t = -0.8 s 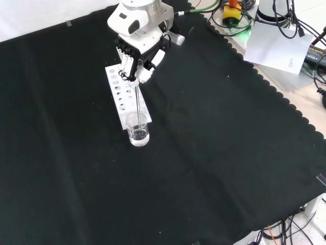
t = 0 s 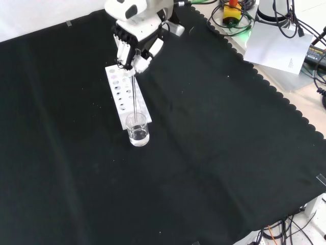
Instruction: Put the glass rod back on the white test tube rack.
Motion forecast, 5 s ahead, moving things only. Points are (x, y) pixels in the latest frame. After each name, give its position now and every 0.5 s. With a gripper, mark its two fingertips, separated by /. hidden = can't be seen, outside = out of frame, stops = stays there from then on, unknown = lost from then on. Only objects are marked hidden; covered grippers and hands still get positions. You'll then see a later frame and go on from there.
glass rod: (134, 96) (127, 76) (121, 56) (117, 34) (120, 31) (123, 38) (121, 44) (121, 49) (121, 54) (122, 62) (121, 67)
robot gripper: (129, 73)/(137, 69) (123, 52)/(131, 48) (117, 30)/(125, 26) (112, 8)/(121, 5) (114, 4)/(123, 2) (117, 13)/(125, 10) (115, 19)/(123, 17) (114, 24)/(122, 22) (114, 29)/(121, 27) (114, 39)/(122, 36) (113, 45)/(120, 42)

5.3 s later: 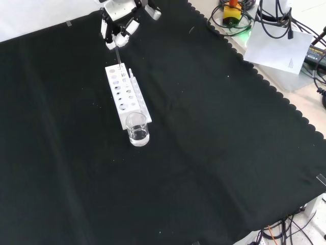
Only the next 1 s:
robot gripper: (112, 46)/(120, 43) (103, 43)/(122, 40) (99, 33)/(122, 33)

